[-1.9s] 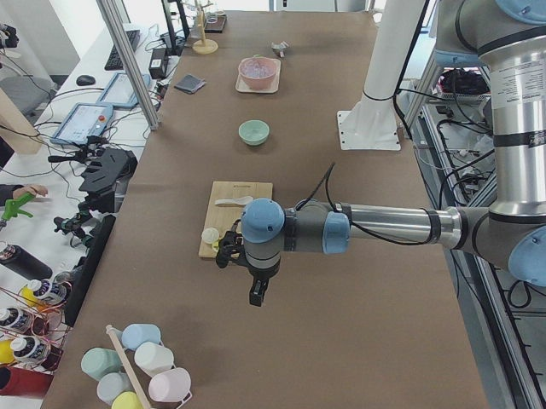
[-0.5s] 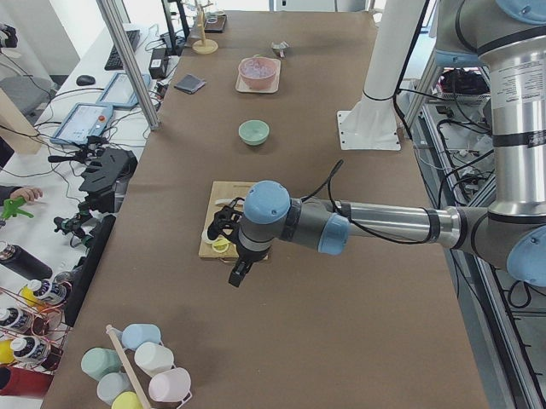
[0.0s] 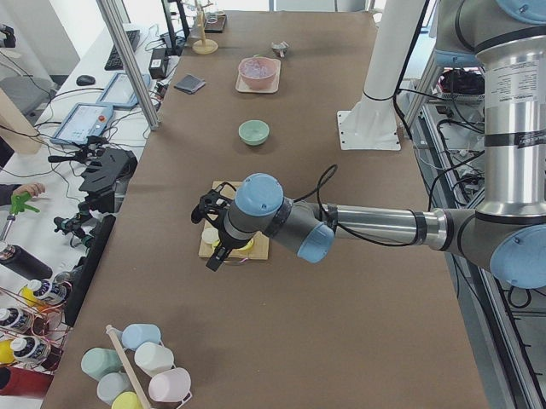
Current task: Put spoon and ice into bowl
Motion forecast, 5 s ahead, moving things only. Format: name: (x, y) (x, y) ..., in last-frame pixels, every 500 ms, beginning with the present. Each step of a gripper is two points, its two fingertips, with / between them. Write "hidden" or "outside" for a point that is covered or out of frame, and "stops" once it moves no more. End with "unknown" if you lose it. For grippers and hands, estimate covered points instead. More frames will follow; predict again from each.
white spoon: hidden hidden (235, 201) (235, 201) (235, 201) (235, 201) (236, 185) (237, 166) (240, 152) (245, 147) (251, 141)
robot's left gripper: (214, 263)/(232, 238) (217, 251)/(236, 228) (222, 230)/(235, 207) (224, 211)/(231, 190) (228, 207)/(232, 190) (228, 208)/(231, 196) (229, 201)/(229, 199) (229, 183)/(229, 182) (237, 147)/(236, 146) (245, 132)/(245, 130) (252, 134)/(251, 129)
robot's right gripper: outside (268, 9)/(266, 2) (261, 32)/(261, 23) (259, 48)/(262, 38) (258, 50)/(262, 40) (259, 50)/(262, 41) (259, 50)/(262, 41) (258, 50)/(262, 41) (257, 52)/(259, 43) (252, 58)/(253, 49) (251, 60)/(253, 51)

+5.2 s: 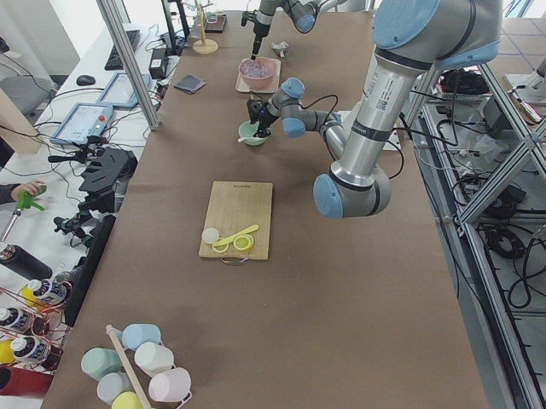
robot's left gripper: (254, 137)/(252, 126) (256, 132)/(256, 115) (250, 143)/(254, 127) stops
robot's right gripper: (251, 60)/(253, 51) (252, 62)/(254, 52) (252, 67)/(253, 58) (252, 69)/(254, 62) (257, 71)/(258, 64) (264, 74)/(268, 67) (267, 78)/(271, 72) (270, 81)/(273, 75) (270, 82)/(273, 77) (268, 80)/(270, 75) (266, 78)/(268, 73)

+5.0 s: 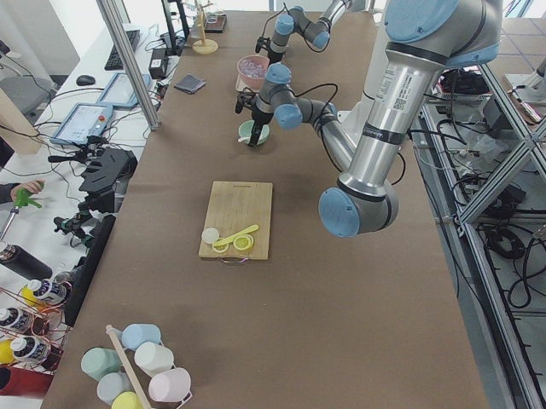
clear ice cube: hidden hidden hidden hidden hidden (258, 76) (256, 99) (254, 122) (254, 132) stops
robot's left gripper: (250, 146)/(254, 131) (250, 147)/(254, 131) (250, 147)/(254, 132) (251, 147)/(255, 131) (236, 150)/(244, 134) (206, 182)/(220, 164) (197, 232)/(207, 206) (201, 248)/(213, 222) (202, 249)/(214, 222) (211, 260)/(221, 233) (233, 284)/(240, 255)
robot's right gripper: (266, 78)/(268, 73) (268, 80)/(269, 76) (266, 78)/(267, 75) (262, 72)/(263, 69) (257, 68)/(258, 65) (257, 76)/(257, 73) (254, 99)/(255, 96) (252, 124)/(253, 121) (253, 134)/(257, 127) (247, 120)/(254, 111) (251, 83)/(254, 75)

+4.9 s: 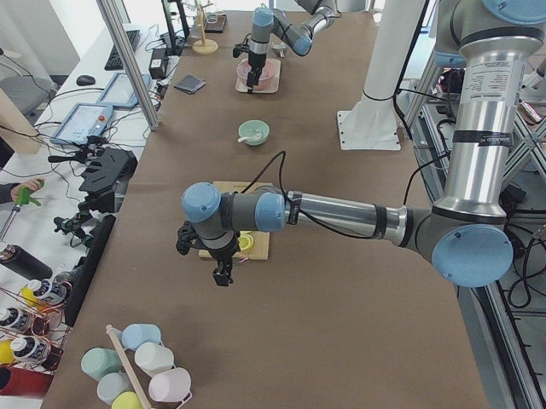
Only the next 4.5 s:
robot's left gripper: (230, 282)/(238, 254) (247, 284)/(254, 255) (254, 287)/(261, 258) (253, 284)/(260, 254) (253, 277)/(260, 248) stops
robot's right gripper: (249, 91)/(254, 83) (252, 56)/(253, 47) (261, 31)/(260, 22) (279, 13)/(278, 5) (286, 6)/outside stops

